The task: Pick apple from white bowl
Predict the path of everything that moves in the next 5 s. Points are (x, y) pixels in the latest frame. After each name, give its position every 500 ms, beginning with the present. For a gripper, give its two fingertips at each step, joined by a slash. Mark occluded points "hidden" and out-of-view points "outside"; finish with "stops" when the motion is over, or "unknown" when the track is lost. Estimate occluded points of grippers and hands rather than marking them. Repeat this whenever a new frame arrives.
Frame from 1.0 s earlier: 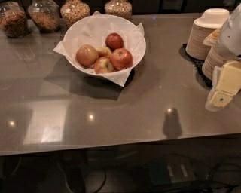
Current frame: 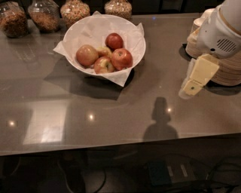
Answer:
robot gripper: (186, 97)/(182, 93) (165, 87)/(162, 84) (148, 80)/(146, 76) (131, 70)/(130, 67) (117, 63)/(117, 59) (112, 60)/(112, 57) (110, 60)/(111, 56) (108, 62)/(109, 57) (106, 67)/(108, 59) (108, 70)/(112, 57) (111, 71)/(117, 56)

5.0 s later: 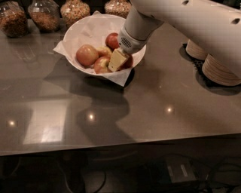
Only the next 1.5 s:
red apple: (122, 59) (122, 59) (122, 58) (123, 48)
robot gripper: (111, 71)/(117, 56) (113, 72)/(119, 56) (114, 70)/(120, 54) (116, 62)/(122, 46)

